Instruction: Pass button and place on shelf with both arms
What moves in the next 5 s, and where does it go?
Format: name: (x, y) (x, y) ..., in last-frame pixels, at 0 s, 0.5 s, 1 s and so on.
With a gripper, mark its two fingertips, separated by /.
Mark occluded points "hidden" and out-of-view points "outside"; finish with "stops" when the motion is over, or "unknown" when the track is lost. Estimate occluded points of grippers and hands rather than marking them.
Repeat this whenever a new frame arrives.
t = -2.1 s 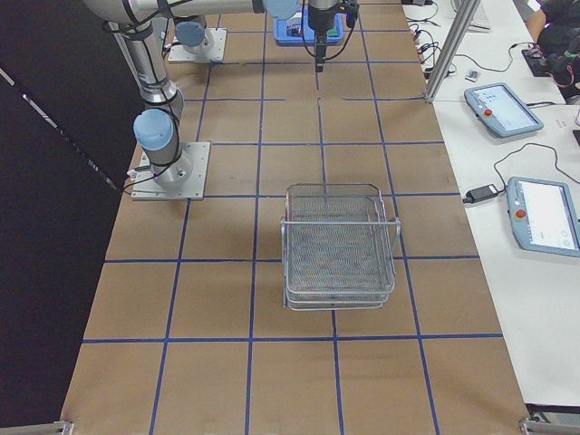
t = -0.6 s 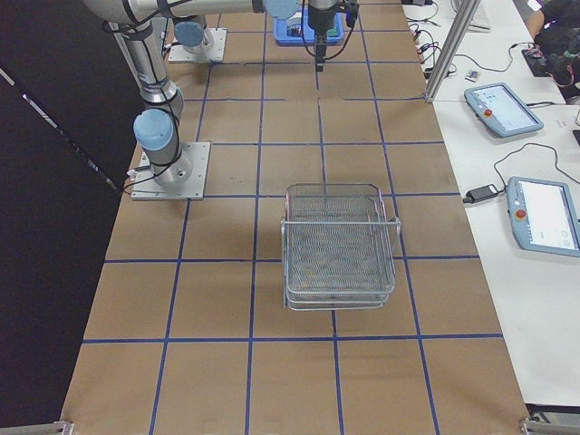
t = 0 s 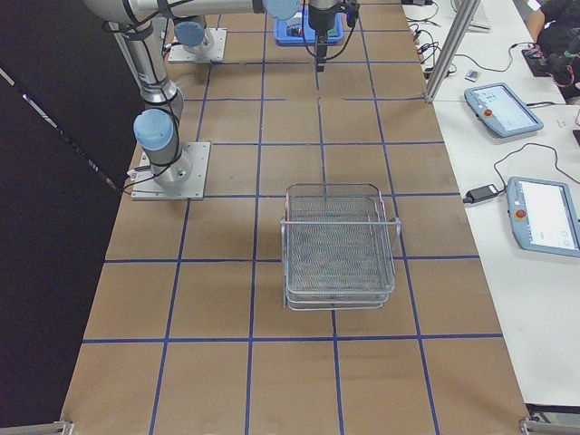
robot's left gripper: outside outside outside outside (299, 7)/(297, 16) (300, 22)/(297, 30) (298, 25)/(295, 33) (297, 27)/(296, 31) (305, 17)/(304, 20) (310, 18)/(311, 18) (319, 15)/(322, 10)

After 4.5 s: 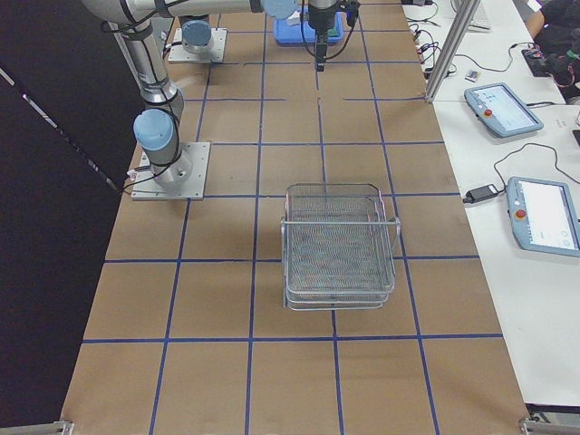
robot's left gripper: (310, 18)/(311, 18) (319, 16)/(321, 11) (321, 10)/(324, 2) stops
robot's right gripper: (320, 52)/(320, 70) (327, 56)/(325, 77) (330, 61)/(322, 87) (316, 34)/(302, 61) (309, 18)/(293, 45) (309, 4)/(297, 32) outside/(304, 26) (309, 1)/(299, 30) outside/(299, 20) outside/(303, 19) outside/(304, 20)

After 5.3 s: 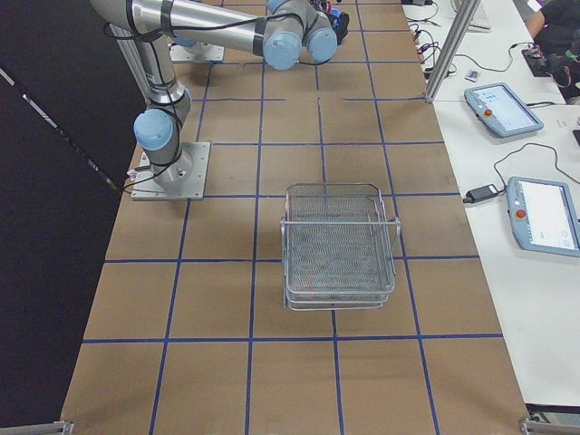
red-capped push button: hidden hidden hidden hidden hidden hidden hidden hidden (316, 136) (318, 152) (321, 177)
robot's left gripper: (321, 13)/(323, 4) (321, 13)/(323, 4) (321, 13)/(323, 4) (321, 13)/(323, 4) (321, 13)/(323, 4) (321, 14)/(323, 3) (320, 17)/outside (331, 17)/outside (332, 13)/(338, 10) outside outside
robot's right gripper: outside/(305, 19) outside/(307, 18) outside/(308, 19) outside/(310, 15) (313, 0)/(310, 11) (313, 1)/(310, 11) (314, 2)/(311, 12) (308, 39)/(307, 49) (307, 103)/(307, 113) (317, 158)/(318, 166) (326, 191)/(327, 199)

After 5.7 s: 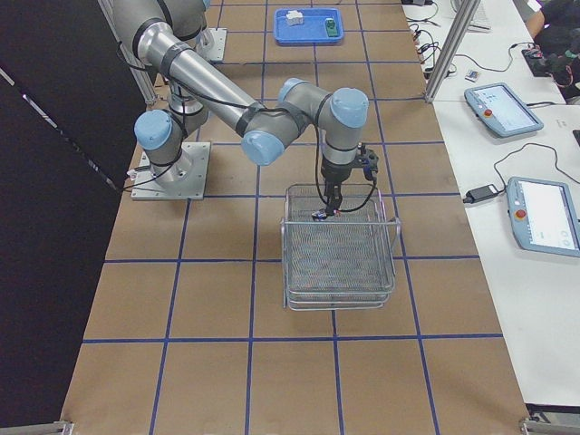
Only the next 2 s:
red-capped push button: (325, 214) (333, 215) (338, 217) stops
robot's right gripper: (328, 196)/(330, 211) (326, 169)/(329, 193) (301, 100)/(306, 121) (303, 69)/(304, 90) (312, 52)/(314, 72)

